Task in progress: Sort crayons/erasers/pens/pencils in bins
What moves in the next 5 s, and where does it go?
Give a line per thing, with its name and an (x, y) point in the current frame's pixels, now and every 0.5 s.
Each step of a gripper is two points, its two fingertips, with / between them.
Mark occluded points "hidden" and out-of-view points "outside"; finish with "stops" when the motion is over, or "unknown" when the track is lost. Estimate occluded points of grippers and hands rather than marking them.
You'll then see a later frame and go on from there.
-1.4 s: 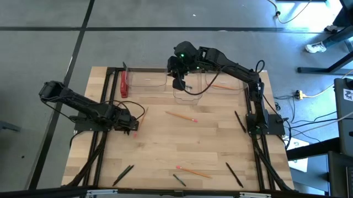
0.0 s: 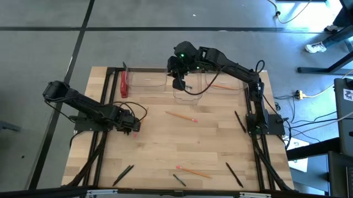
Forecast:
black pen: (129, 124) (130, 123) (132, 122) (134, 123) (137, 123) (137, 123) (137, 123) (137, 123) (137, 123) (135, 123) (132, 123)
orange pencil: (141, 122) (141, 122) (142, 122) (144, 123) (147, 124) (147, 124) (147, 124) (147, 124) (147, 124) (147, 124) (155, 129)
robot's left gripper: (127, 131)/(129, 131) (128, 131)/(129, 131) (130, 130)/(131, 130) (131, 128)/(132, 128) (133, 126)/(133, 126) (134, 127)/(136, 127) (134, 128)/(137, 128) (136, 128)/(138, 129) (136, 129)/(138, 130) (133, 131)/(135, 132) (132, 130)/(134, 131)
robot's right gripper: (168, 75)/(168, 72) (168, 75)/(168, 72) (168, 75)/(168, 72) (168, 75)/(168, 72) (168, 75)/(168, 72) (168, 75)/(168, 72) (168, 89)/(167, 87) (170, 95)/(169, 93) stops

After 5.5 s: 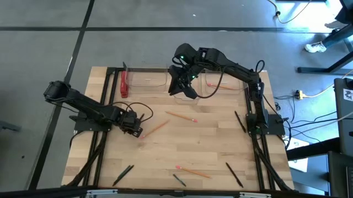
black pen: (137, 123) (138, 123) (140, 122) (140, 113) (140, 96) (139, 79) (145, 74) (146, 76) stops
robot's left gripper: (132, 130)/(133, 131) (133, 130)/(133, 131) (135, 129)/(136, 130) (136, 125)/(136, 125) (135, 104)/(135, 104) (136, 81)/(136, 81) (138, 79)/(138, 79) (140, 82)/(140, 82) (141, 82)/(141, 83) (141, 81)/(142, 83) (141, 75)/(143, 77)
robot's right gripper: (170, 95)/(169, 93) (170, 95)/(169, 93) (170, 95)/(169, 93) (170, 95)/(169, 93) (170, 95)/(169, 93) (170, 95)/(169, 93) (169, 88)/(169, 86) (168, 81)/(168, 79) (168, 81)/(168, 79) (168, 81)/(168, 79) (172, 84)/(172, 81)

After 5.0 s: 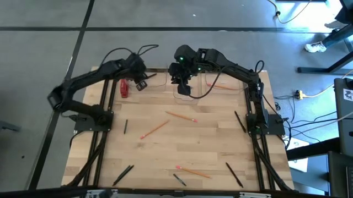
robot's left gripper: (141, 75)/(143, 77) (140, 88)/(141, 91) (133, 94)/(134, 97) (132, 97)/(132, 100) stops
robot's right gripper: (172, 84)/(172, 81) (183, 100)/(183, 97) (190, 121)/(190, 119) (191, 122)/(191, 119) (194, 124)/(195, 118) (194, 126)/(195, 121) (195, 122)/(196, 117) (196, 124)/(196, 119) (195, 121)/(196, 115) (194, 123)/(195, 117) (194, 123)/(194, 118)

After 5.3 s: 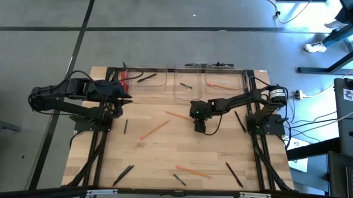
orange pencil: (181, 116) (181, 116) (181, 116) (181, 118) (180, 118) (182, 115) (192, 106) (211, 93) (222, 83) (225, 76) (225, 74)
robot's right gripper: (194, 122)/(195, 117) (195, 121)/(195, 118) (195, 120)/(195, 119) (194, 123)/(194, 122) (192, 121)/(193, 120) (192, 121)/(192, 120) (197, 110)/(197, 109) (214, 94)/(215, 93) (230, 83)/(231, 82) (237, 85)/(237, 84) (235, 81)/(236, 80)

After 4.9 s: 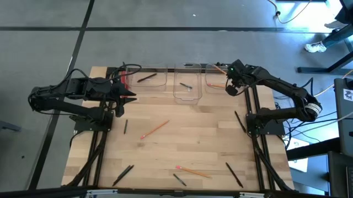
orange pencil: (225, 73) (223, 77) (221, 81) stops
robot's left gripper: (136, 96)/(137, 99) (136, 96)/(137, 99) (136, 96)/(137, 99) (136, 96)/(137, 99) (136, 96)/(137, 99) (133, 98)/(133, 101) (130, 111)/(132, 112) (126, 120)/(128, 120) (127, 123)/(130, 123) (126, 125)/(129, 125) (124, 124)/(126, 125)
robot's right gripper: (235, 81)/(236, 80) (234, 83)/(234, 82) (232, 85)/(232, 84) (230, 87)/(231, 85) (232, 85)/(234, 81) (224, 78)/(226, 75) (207, 88)/(208, 84) (203, 96)/(202, 91) (203, 103)/(202, 99) stops

